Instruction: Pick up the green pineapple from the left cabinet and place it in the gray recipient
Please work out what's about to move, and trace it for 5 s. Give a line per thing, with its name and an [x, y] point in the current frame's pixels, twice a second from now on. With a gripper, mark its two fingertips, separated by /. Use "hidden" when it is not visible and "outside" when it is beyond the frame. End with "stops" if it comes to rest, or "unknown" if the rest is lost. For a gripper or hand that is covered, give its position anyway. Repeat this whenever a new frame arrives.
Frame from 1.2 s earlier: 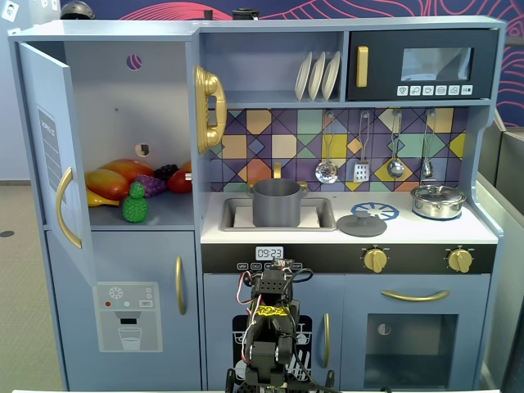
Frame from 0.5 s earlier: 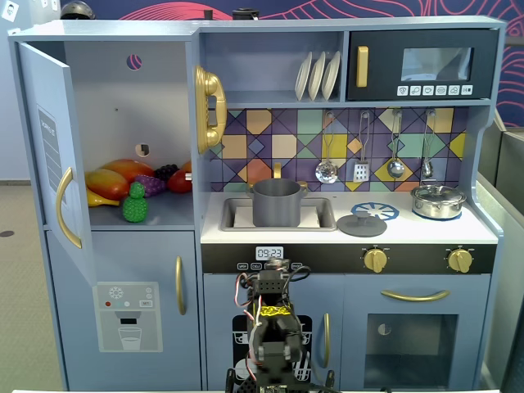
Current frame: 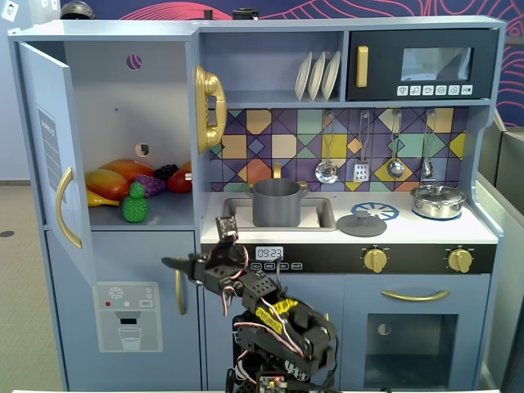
green toy pineapple: [135, 204] [135, 204] [135, 204] [135, 203] [135, 203] [166, 187] [204, 173] [271, 167] hidden hidden hidden
black robot gripper: [162, 260]/[166, 260] [146, 239]/[167, 229] [132, 224]/[163, 210] [123, 217]/[154, 206] [114, 211]/[145, 202] [145, 190]/[177, 182] [185, 172]/[216, 166] [260, 161]/[282, 162] [251, 165]/[284, 167] [255, 198]/[281, 199] [263, 237]/[276, 238]

